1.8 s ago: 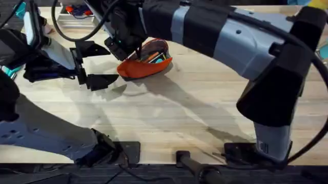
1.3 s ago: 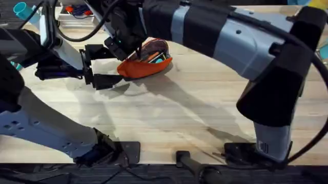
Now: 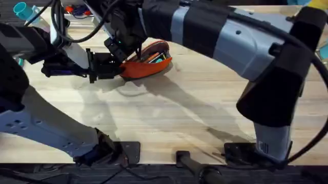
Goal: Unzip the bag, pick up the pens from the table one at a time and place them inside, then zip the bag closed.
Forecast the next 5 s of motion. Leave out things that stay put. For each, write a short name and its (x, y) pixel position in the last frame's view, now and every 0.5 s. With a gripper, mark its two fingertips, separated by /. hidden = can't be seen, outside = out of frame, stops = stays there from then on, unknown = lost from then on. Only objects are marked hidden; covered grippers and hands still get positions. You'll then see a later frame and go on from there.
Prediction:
robot's right gripper: (124, 52)/(124, 52) (124, 52)/(124, 52) (129, 51)/(129, 51) (134, 47)/(134, 47) (143, 44)/(143, 44) (155, 36)/(155, 36) (166, 29)/(166, 29) (159, 33)/(173, 25) (163, 32)/(184, 18) (170, 12)/outside (193, 28)/(223, 9)

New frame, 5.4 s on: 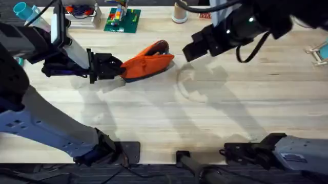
robot's right gripper: (194, 53)/(222, 41) (172, 61)/(199, 56) (148, 64)/(174, 58) (135, 59)/(160, 54) (134, 62)/(158, 57) (135, 62)/(156, 58) (144, 60)/(147, 59) (145, 60)/(145, 60) (142, 55)/(142, 55) (141, 54)/(141, 54) (150, 52)/(150, 52)

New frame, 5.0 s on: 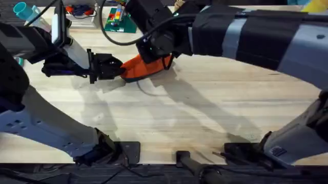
robot's right gripper: (150, 52)/(150, 52) (156, 48)/(156, 48) (162, 44)/(162, 44) (169, 40)/(169, 40) (175, 40)/(175, 40) (178, 39)/(178, 39) (183, 47)/(183, 47) (203, 44)/(204, 43) (192, 46)/(213, 42) (196, 36)/(219, 32) (187, 18)/(213, 9)

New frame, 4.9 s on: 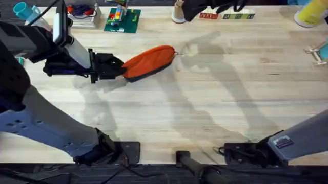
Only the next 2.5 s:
robot's left gripper: (126, 67)/(126, 67) (126, 67)/(126, 67) (123, 60)/(127, 79) (114, 53)/(119, 70) (110, 46)/(116, 68) (103, 47)/(117, 70)
robot's right gripper: (190, 18)/(216, 11) (174, 21)/(199, 6) stops

